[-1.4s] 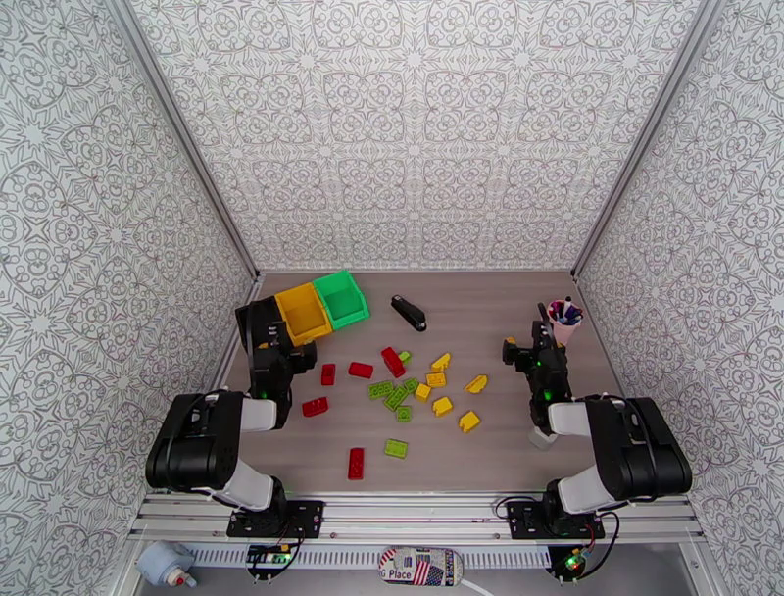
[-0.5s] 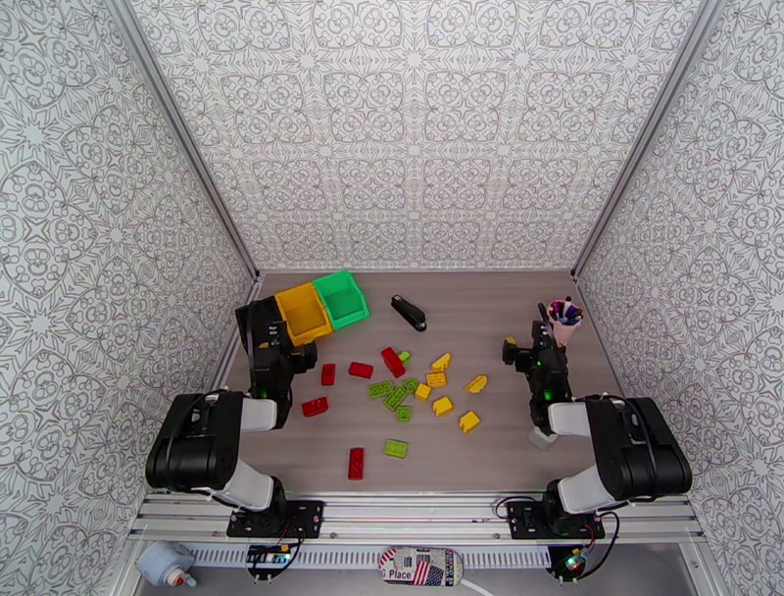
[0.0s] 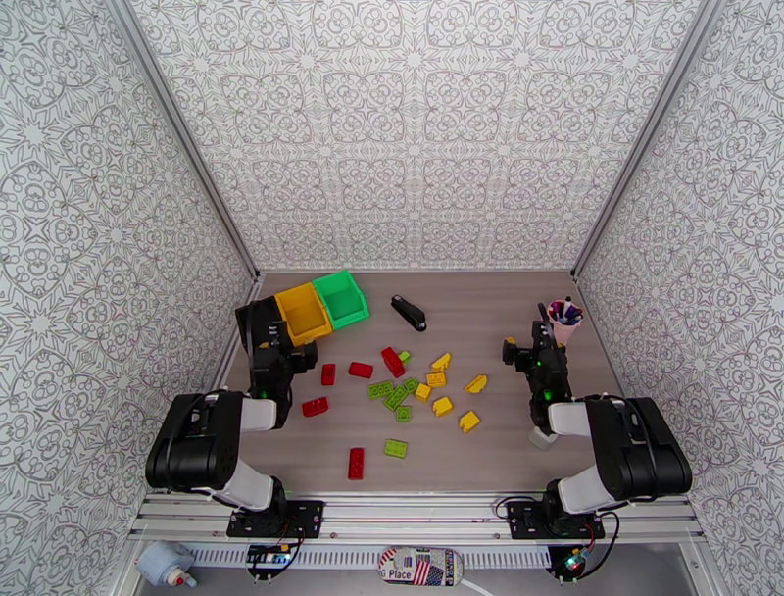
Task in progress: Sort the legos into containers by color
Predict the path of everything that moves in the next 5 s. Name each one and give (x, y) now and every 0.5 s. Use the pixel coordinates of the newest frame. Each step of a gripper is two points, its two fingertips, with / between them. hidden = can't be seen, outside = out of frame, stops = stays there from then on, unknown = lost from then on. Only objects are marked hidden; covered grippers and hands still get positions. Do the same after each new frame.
long red lego brick: (355, 462) (355, 462) (355, 462) (355, 462) hidden hidden hidden (408, 440) (410, 439) hidden hidden
lime green lego brick: (396, 448) (396, 448) (396, 448) (396, 448) (396, 448) (396, 448) (396, 448) (456, 461) (463, 465) stops
left gripper: (262, 347)/(310, 346) (279, 359)/(322, 351) (296, 371)/(333, 357) (312, 395)/(346, 380) (327, 437)/(359, 429) (341, 472)/(371, 470) (345, 473)/(369, 471) (318, 432)/(347, 421) (342, 430)/(374, 424) (378, 441)/(408, 447) (404, 446)/(430, 458)
right gripper: (510, 343)/(559, 346) (508, 350)/(552, 358) (507, 357)/(544, 370) (497, 366)/(532, 382) (476, 381)/(510, 392) (459, 392)/(492, 400) (466, 385)/(499, 394) (454, 378)/(488, 385) (458, 389)/(491, 396) (467, 400)/(501, 407) (474, 404)/(508, 412)

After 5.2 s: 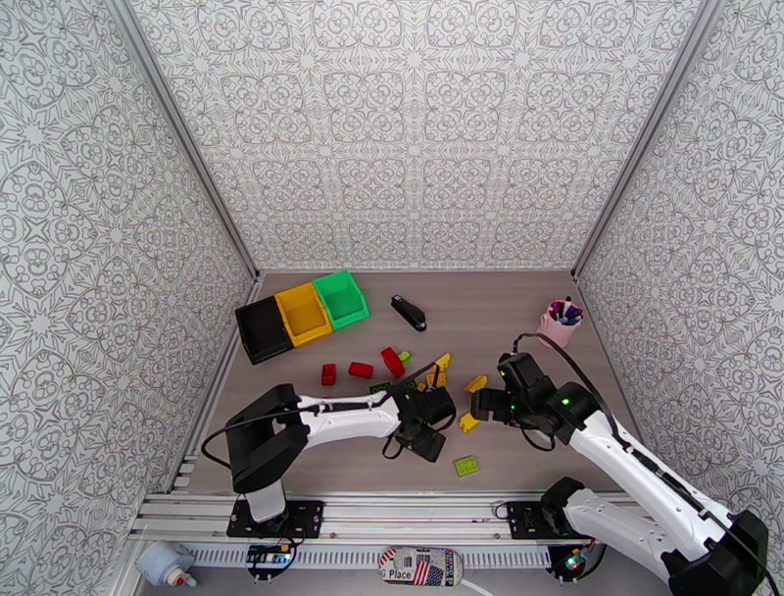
curved red lego brick: (328, 374) (328, 374) (328, 374) hidden (328, 374) (328, 374) (328, 374) (328, 374) (328, 374) (329, 374) (322, 356)
left gripper: (409, 444)/(435, 456) (410, 445)/(433, 457) (410, 446)/(431, 457) (388, 407)/(408, 412) (329, 341)/(348, 337) (302, 332)/(327, 324) (305, 362)/(342, 352) (307, 380)/(348, 369) (308, 379)/(342, 370) (312, 376)/(339, 370) (309, 357)/(330, 351)
right gripper: (475, 405)/(510, 412) (476, 405)/(510, 412) (477, 405)/(511, 412) (457, 386)/(491, 394) (431, 367)/(466, 375) (425, 365)/(460, 372) (428, 372)/(463, 378) (421, 384)/(455, 389) (400, 396)/(434, 398) (390, 395)/(424, 396) (383, 387)/(418, 388)

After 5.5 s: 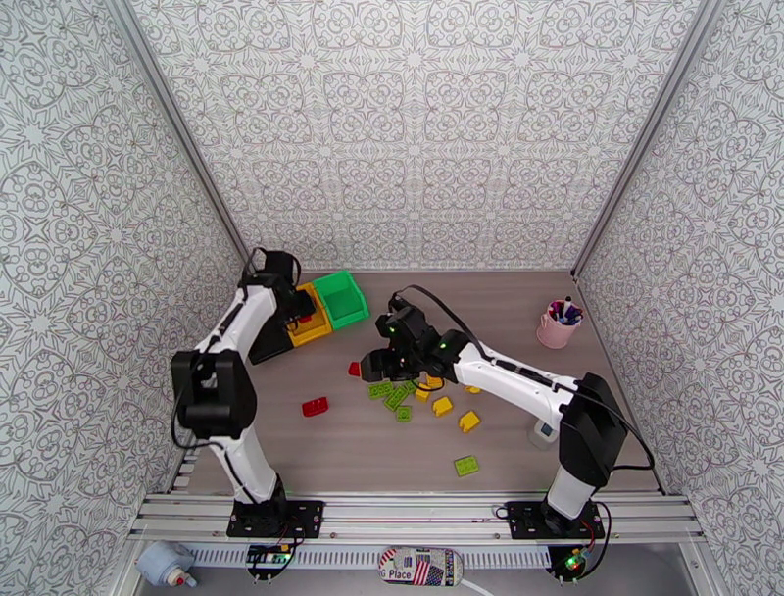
left gripper: (292, 314)/(310, 307) (292, 321)/(322, 310) (292, 378)/(337, 361) (293, 412)/(341, 392) (295, 417)/(339, 397) (299, 416)/(337, 399) (301, 414)/(336, 399) (297, 386)/(330, 372) (295, 347)/(328, 334) (307, 346)/(344, 336) (320, 346)/(360, 338)
right gripper: (365, 368)/(402, 369) (376, 376)/(410, 376) (380, 384)/(414, 384) (385, 391)/(419, 391) (385, 391)/(419, 391) (385, 391)/(419, 391) (384, 391)/(418, 391) (378, 385)/(413, 385) (377, 376)/(411, 376) (388, 371)/(422, 372) (399, 365)/(434, 368)

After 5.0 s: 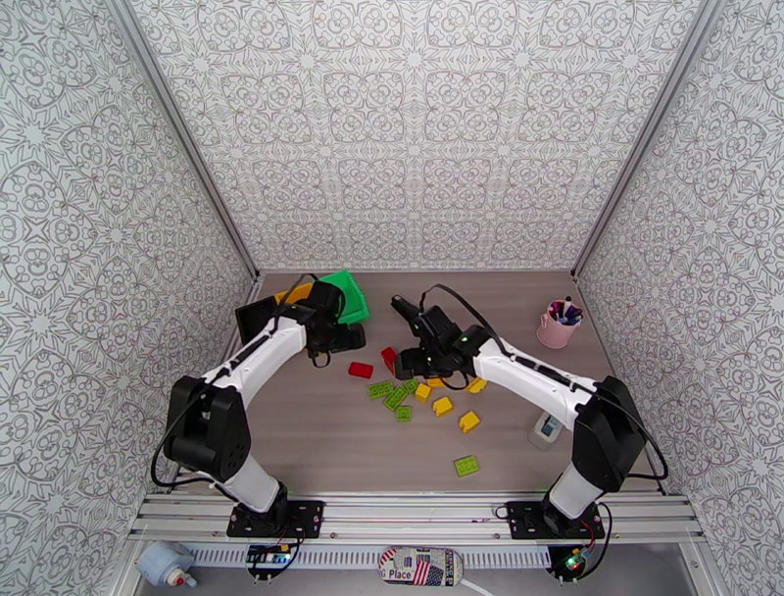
red lego brick: (360, 369) (360, 369) (360, 370) (358, 372) (348, 366) (305, 337) (298, 311) hidden (299, 318) stops
left gripper: (320, 346)/(360, 338) (332, 363)/(375, 360) (334, 368)/(375, 369) (339, 367)/(373, 367) (331, 362)/(361, 360) (288, 336)/(317, 326) (280, 307)/(315, 292) (301, 327)/(338, 314) (333, 351)/(376, 339) (360, 358)/(400, 349) (369, 358)/(403, 351)
right gripper: (399, 365)/(434, 368) (412, 380)/(447, 383) (415, 386)/(450, 389) (413, 385)/(448, 388) (396, 379)/(431, 381) (350, 365)/(388, 365) (370, 371)/(405, 370) (398, 367)/(432, 369) (414, 369)/(448, 373) (427, 376)/(461, 380) (430, 377)/(465, 382)

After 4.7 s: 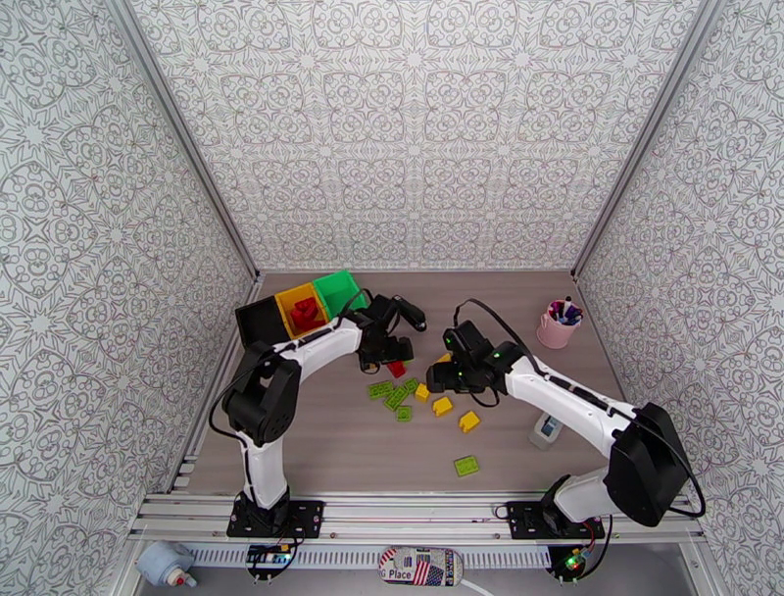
long red lego brick: (393, 361) (392, 362) (391, 363) (391, 364) (391, 364) (391, 364) (391, 364) (391, 364) (391, 365) (384, 363) (350, 348)
left gripper: (369, 358)/(407, 351) (369, 358)/(400, 351) (369, 357)/(394, 351) (356, 348)/(378, 341) (323, 327)/(349, 317) (290, 305)/(320, 293) (328, 335)/(360, 327) (365, 365)/(401, 361) (373, 367)/(403, 363) (372, 365)/(397, 362) (338, 351)/(361, 346)
right gripper: (431, 378)/(466, 383) (430, 377)/(464, 382) (428, 377)/(463, 382) (421, 374)/(456, 378) (405, 366)/(440, 371) (390, 359)/(424, 363) (410, 362)/(445, 366) (431, 364)/(466, 369) (436, 368)/(470, 373) (435, 369)/(470, 375) (412, 364)/(447, 369)

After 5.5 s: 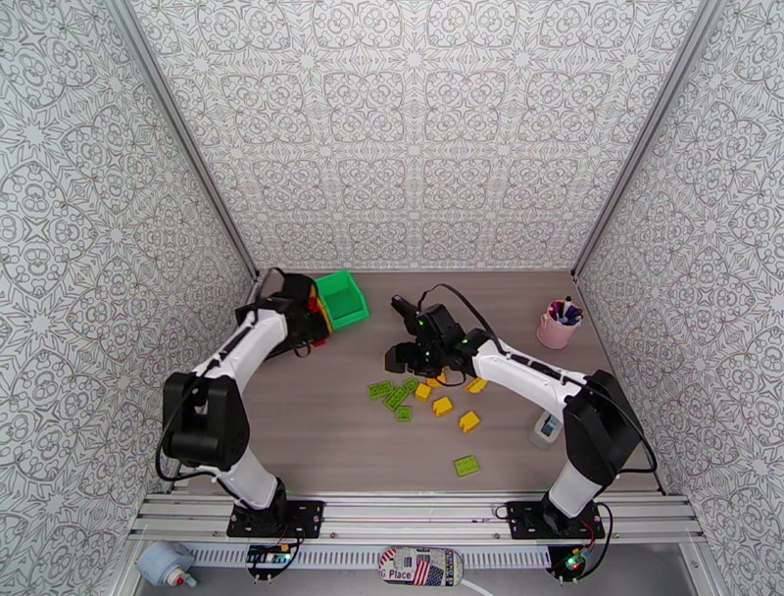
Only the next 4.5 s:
long red lego brick: (316, 334) (305, 321) (296, 312) stops
left gripper: (304, 337)/(325, 330) (311, 350)/(341, 341) (322, 368)/(360, 358) (349, 395)/(388, 389) (359, 390)/(398, 387) (373, 372)/(407, 374) (388, 351)/(414, 359) (390, 353)/(412, 361) stops
right gripper: (390, 359)/(424, 363) (403, 364)/(437, 368) (414, 369)/(448, 373) (419, 374)/(453, 378) (426, 375)/(460, 380) (433, 376)/(467, 382) (440, 378)/(474, 384) stops

